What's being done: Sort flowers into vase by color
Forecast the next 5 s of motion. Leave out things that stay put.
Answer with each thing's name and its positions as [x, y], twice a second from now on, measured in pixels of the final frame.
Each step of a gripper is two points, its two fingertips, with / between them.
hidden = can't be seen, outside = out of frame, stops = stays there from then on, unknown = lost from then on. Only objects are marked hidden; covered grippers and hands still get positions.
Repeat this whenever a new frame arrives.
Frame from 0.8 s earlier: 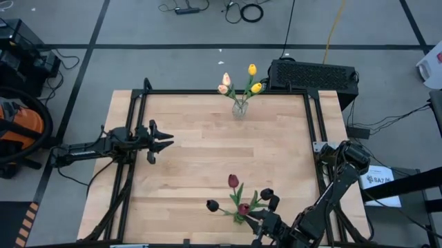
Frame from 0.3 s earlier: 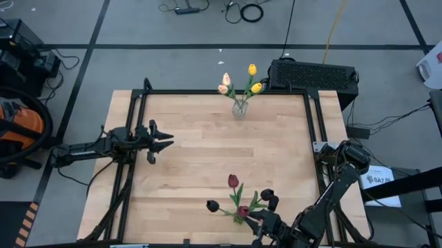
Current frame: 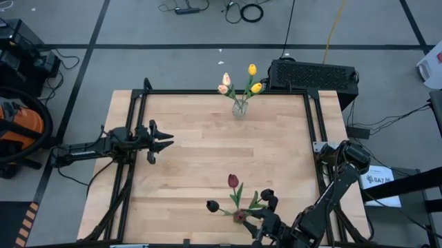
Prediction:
dark red tulip: [240, 217] [235, 220] [232, 223] stops
robot's right gripper: [238, 216]/[241, 209] [242, 225]/[244, 217] [265, 227]/[266, 222] [278, 177]/[278, 177] [276, 130]/[276, 130] [249, 133]/[249, 133] [270, 132]/[270, 132] [278, 136]/[278, 136] [276, 141]/[276, 141] stops

